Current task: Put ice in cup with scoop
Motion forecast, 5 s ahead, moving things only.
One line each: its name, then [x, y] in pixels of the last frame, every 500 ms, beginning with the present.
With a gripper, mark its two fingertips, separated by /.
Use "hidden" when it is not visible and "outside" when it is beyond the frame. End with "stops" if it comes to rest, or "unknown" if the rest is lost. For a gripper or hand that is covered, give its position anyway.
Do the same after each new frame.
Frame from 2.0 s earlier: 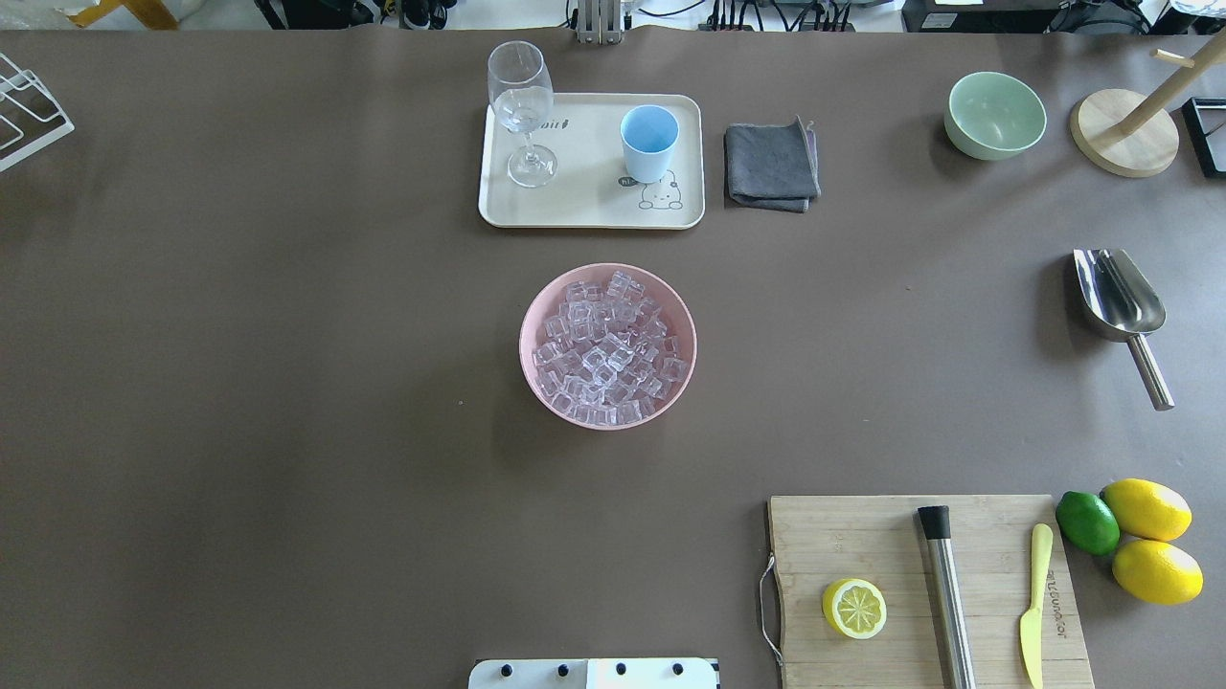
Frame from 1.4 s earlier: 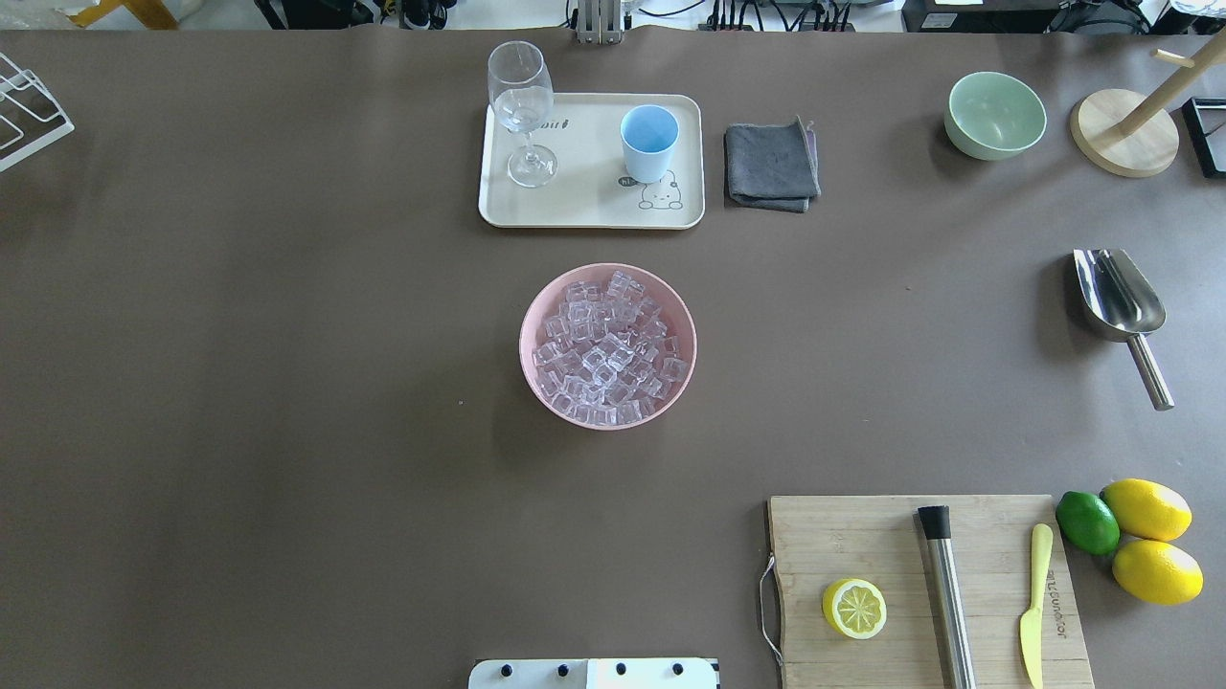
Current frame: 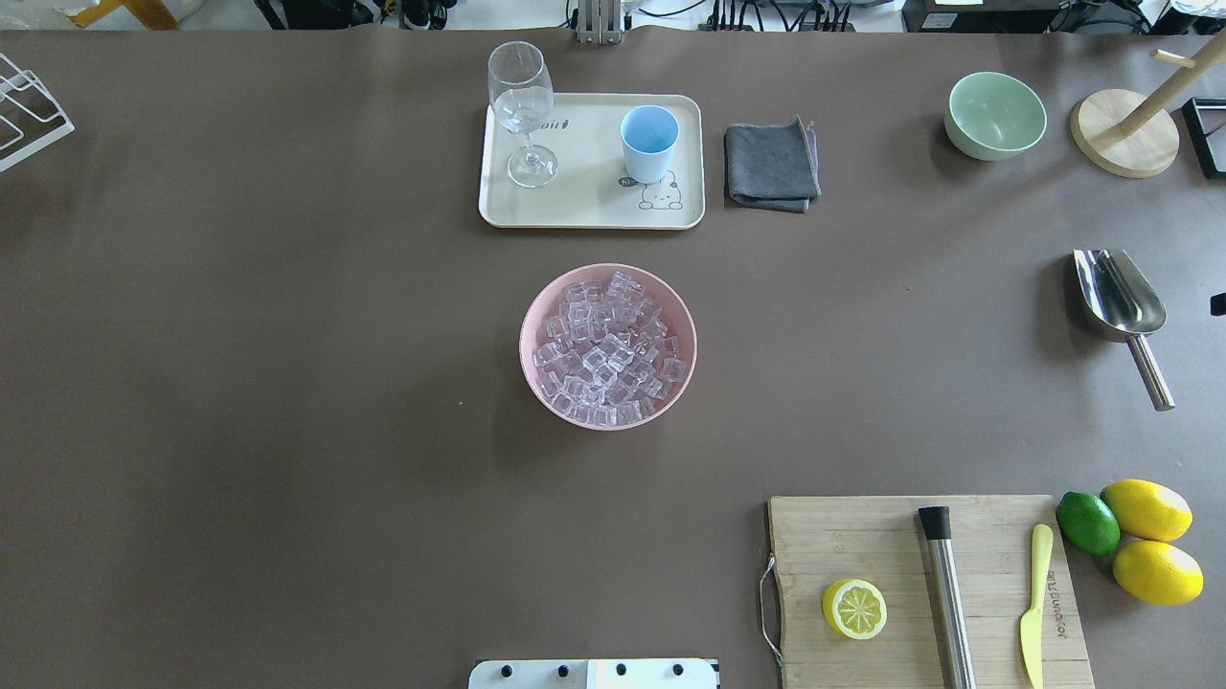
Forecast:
metal scoop: [1124, 314] [1124, 314] [1124, 314] [1124, 314] [1124, 314] [1130, 312] [1129, 302] [1105, 242] [1060, 168] [1027, 183] [937, 222]
robot's left gripper: outside [129, 266]/[141, 324] [303, 295]/[298, 359] [402, 343]/[394, 411] [433, 341]/[429, 410] [438, 340]/[436, 409] [481, 340]/[479, 408] [494, 333]/[497, 400] [500, 331]/[503, 398] [507, 329]/[511, 396] [517, 327]/[521, 394]
robot's right gripper: [1215, 306]/outside [1162, 344]/outside [1139, 356]/[1201, 367] [1129, 369]/[1187, 378] [1120, 384]/[1175, 392] [1135, 395]/[1153, 398] [1144, 391]/[1162, 391] [1168, 314]/[1186, 307] [1143, 245]/[1159, 233] [1146, 242]/[1158, 225] [1083, 260]/[1088, 238]

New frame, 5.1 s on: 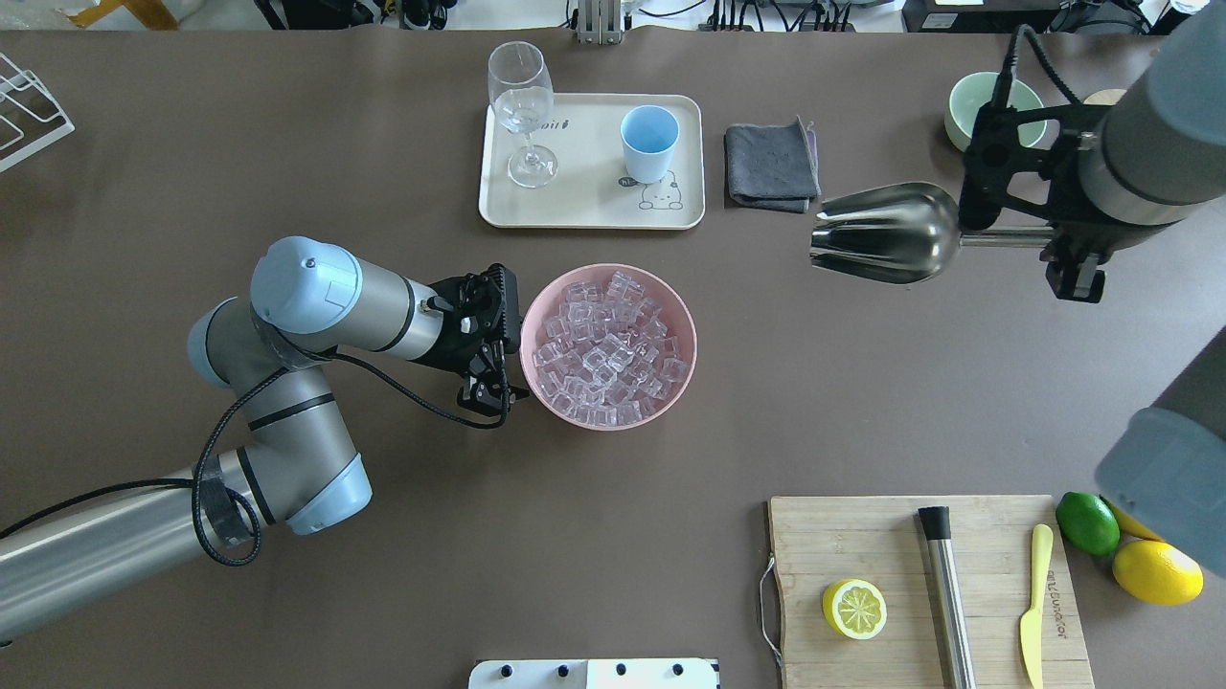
metal scoop: [912, 234] [791, 268] [745, 293] [703, 317] [681, 332] [673, 339] [663, 341] hidden [655, 341] hidden hidden
pink bowl of ice: [607, 346] [607, 346] [607, 346] [607, 346] [607, 346] [607, 346] [600, 345] [586, 340] [585, 339] stops
robot's right gripper: [1055, 257]/[1059, 234] [913, 259]/[913, 236] [833, 255]/[832, 233] [783, 288]/[782, 268] [771, 318]/[769, 299] [771, 316]/[769, 296] [755, 311]/[753, 292] [750, 312]/[748, 293] [766, 320]/[764, 301] [753, 313]/[751, 294] [732, 305]/[731, 286]

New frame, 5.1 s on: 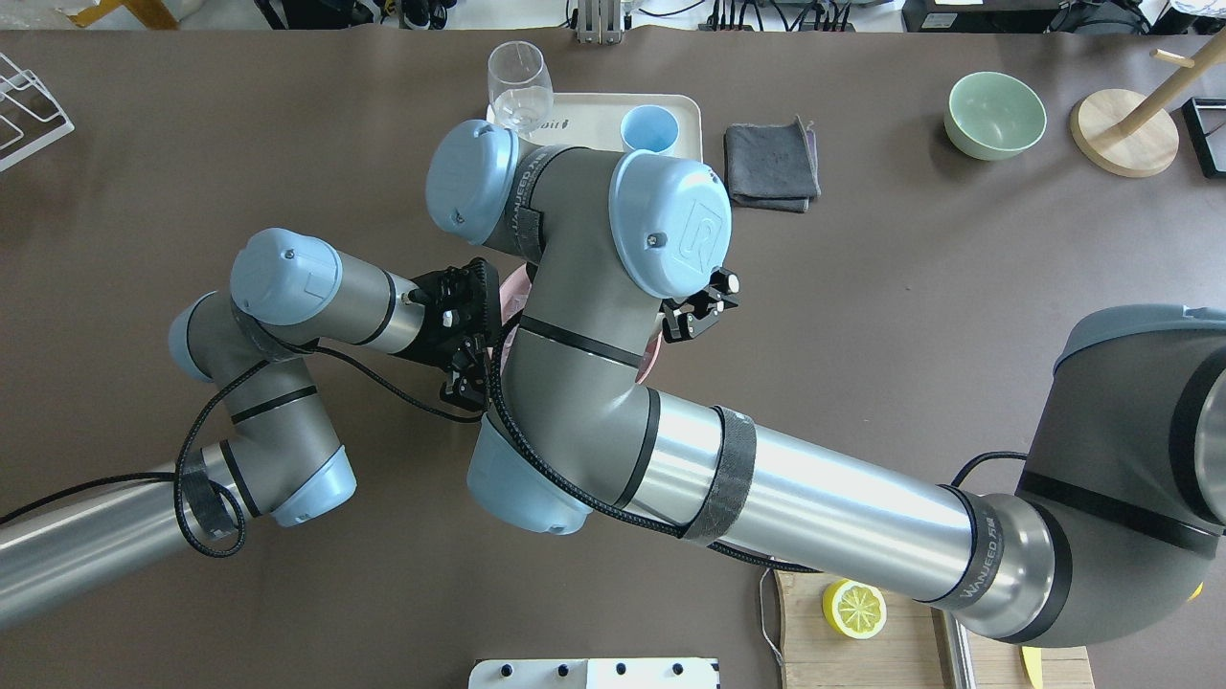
metal scoop: hidden hidden [636, 329] [636, 324] [638, 321] [638, 327] [629, 329] [633, 312] [637, 295] [682, 243] [722, 191]
a few clear ice cubes: hidden hidden [565, 331] [564, 326] [565, 323] [567, 327] [564, 327] [574, 309] [585, 292] [636, 231] [682, 167]
robot's left gripper: [502, 324]/[505, 390] [503, 325]/[506, 391] [503, 325]/[507, 391] [503, 325]/[506, 391] [503, 325]/[507, 391] [503, 325]/[507, 391] [503, 325]/[507, 391] [503, 325]/[506, 391] [503, 325]/[506, 391] [502, 323]/[505, 389] [468, 308]/[470, 374]
robot's right gripper: [729, 305]/[728, 285] [734, 310]/[733, 291] [746, 317]/[745, 298] [739, 316]/[739, 298] [735, 321]/[736, 302] [739, 345]/[740, 327] [730, 362]/[732, 344] [730, 369]/[732, 352] [743, 349]/[746, 332] [792, 306]/[800, 290] [808, 269]/[822, 258]

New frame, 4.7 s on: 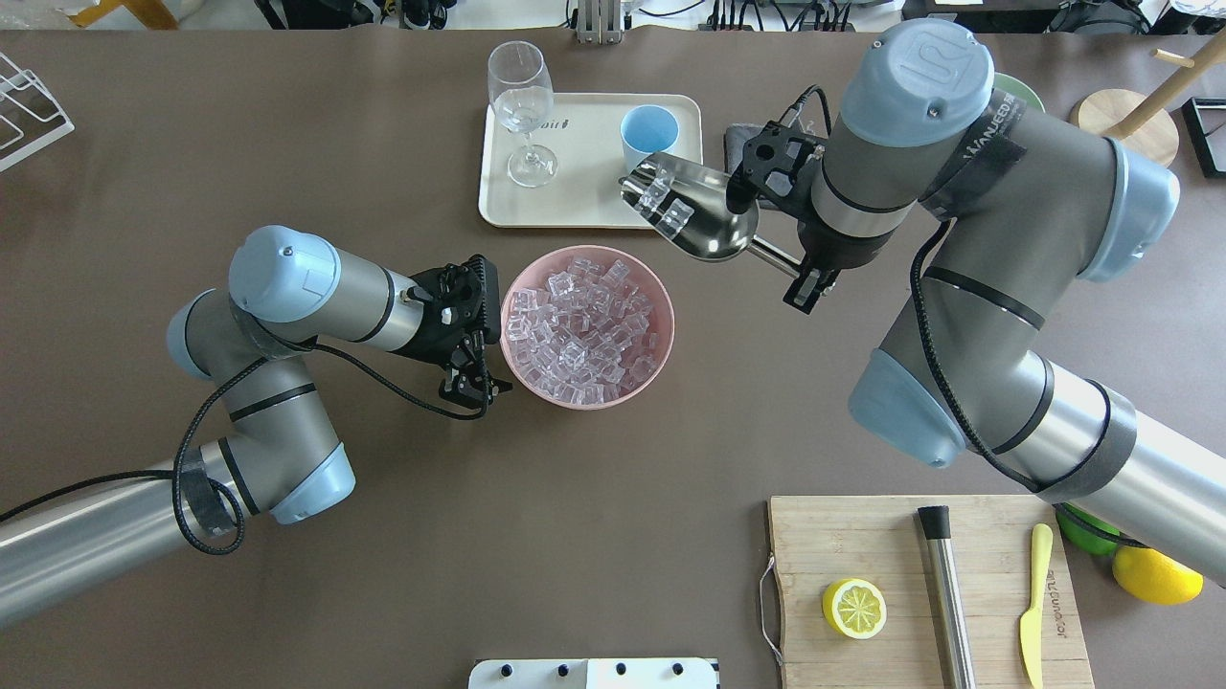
metal scoop: [705, 216] [736, 171] [698, 115] [678, 103] hidden hidden hidden hidden [883, 163] [1045, 230] [1074, 260]
a few clear ice cubes: [663, 201] [697, 139] [670, 100] [655, 101] hidden hidden hidden hidden [647, 142] stops
robot's left gripper: [493, 318]/[497, 384] [442, 292]/[443, 357] [374, 266]/[379, 328] [318, 256]/[336, 313] [206, 259]/[240, 304] outside/[46, 254] outside outside outside outside outside
robot's right gripper: [809, 290]/[820, 276] [788, 251]/[803, 240] [759, 202]/[774, 193] [766, 199]/[780, 188] [785, 191]/[798, 180] [792, 177]/[806, 165] [794, 178]/[808, 165] [851, 204]/[866, 192] [1011, 290]/[1031, 282] [1065, 346]/[1085, 344] [1083, 380]/[1101, 380]

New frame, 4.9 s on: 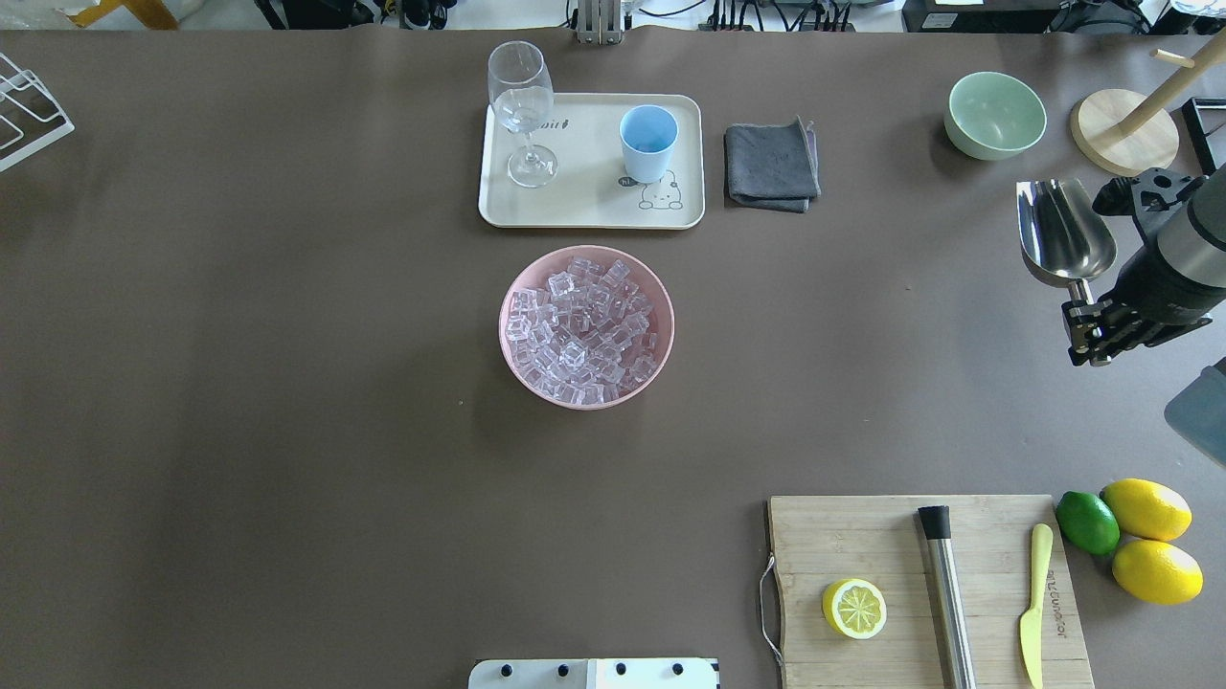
metal scoop: [1067, 249] [1093, 287] [1099, 299] [1092, 310] [1083, 320] stops
robot's right gripper: [1079, 371]/[1097, 371] [1090, 392]/[1107, 393] [1097, 401]/[1114, 402] [1094, 405]/[1110, 406] [1078, 402]/[1127, 406] [1131, 354]/[1207, 361] outside outside outside outside outside

